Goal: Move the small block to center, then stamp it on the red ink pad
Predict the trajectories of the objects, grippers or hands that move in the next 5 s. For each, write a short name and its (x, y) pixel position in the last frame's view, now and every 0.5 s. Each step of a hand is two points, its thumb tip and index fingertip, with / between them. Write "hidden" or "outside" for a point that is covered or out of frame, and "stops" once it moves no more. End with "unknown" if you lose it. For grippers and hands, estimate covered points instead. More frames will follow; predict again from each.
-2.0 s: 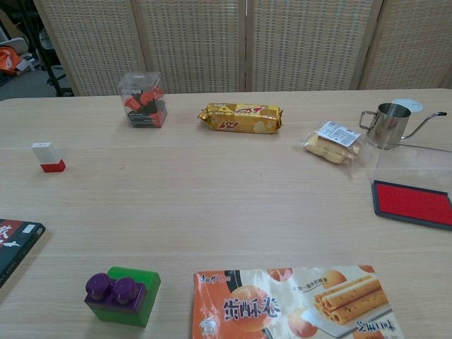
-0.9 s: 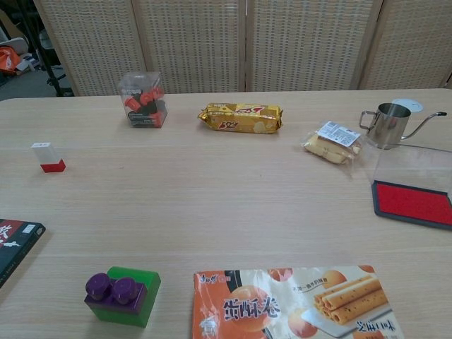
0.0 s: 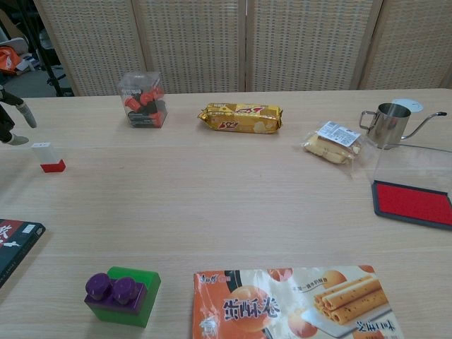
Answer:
small white and red stamp block: (49, 157) (49, 157) (49, 157) (56, 151) (91, 133) (166, 134) (214, 150) (226, 160) (227, 165) stops
left robot hand: (27, 141)/(34, 126) (37, 150)/(43, 138) (40, 150)/(45, 142) (47, 142)/(51, 136) (80, 124)/(86, 117) (158, 126)/(164, 118) (207, 142)/(213, 134) (220, 153)/(226, 143) (221, 161)/(229, 145) (214, 154)/(225, 120) (106, 108)/(105, 63)

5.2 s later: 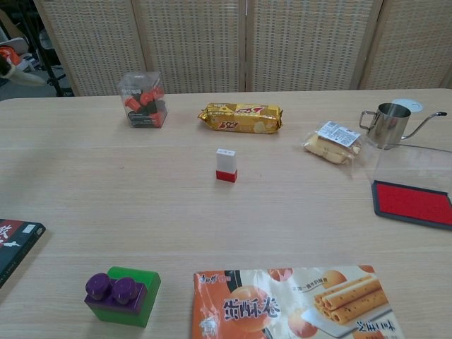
small white and red stamp block: (227, 165) (227, 165) (227, 165) (227, 165) (227, 165) (227, 165) (227, 165) (227, 160) (246, 137) (322, 132) (390, 158)
right robot hand: outside outside outside (271, 166)/(258, 129) (244, 169)/(238, 143) (229, 163)/(226, 148) (227, 163)/(226, 150) (228, 157)/(225, 145) (250, 132)/(244, 120) (328, 125)/(320, 114) (397, 149)/(389, 140)

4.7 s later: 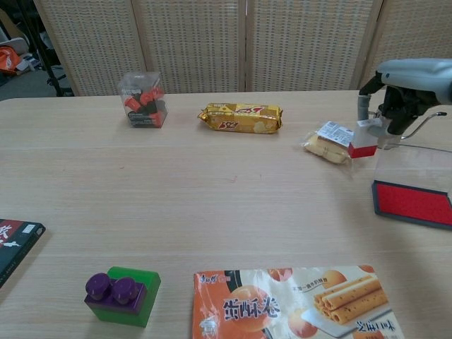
small white and red stamp block: (364, 138) (407, 171) (430, 189) (423, 187) (420, 191) (417, 192) (417, 192) (401, 179) (345, 143) (318, 167) (323, 177)
right robot hand: (371, 130)/(363, 120) (415, 162)/(407, 153) (439, 180)/(431, 171) (433, 179)/(425, 169) (428, 185)/(421, 175) (424, 186)/(417, 177) (423, 187)/(417, 176) (409, 172)/(402, 161) (354, 136)/(348, 125) (323, 161)/(318, 150) (328, 171)/(322, 160)

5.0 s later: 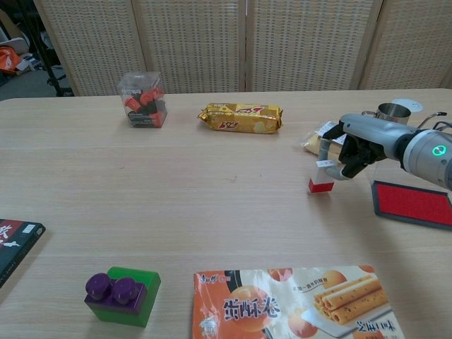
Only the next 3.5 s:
small white and red stamp block: (323, 177) (325, 182) (326, 184) (331, 186) (333, 189) (335, 191) (339, 196) (340, 198)
right robot hand: (328, 171)/(322, 160) (329, 176)/(323, 166) (331, 178)/(326, 169) (332, 174)/(325, 167) (335, 175)/(324, 170) (343, 174)/(329, 171) (357, 175)/(342, 173) (373, 148)/(356, 128)

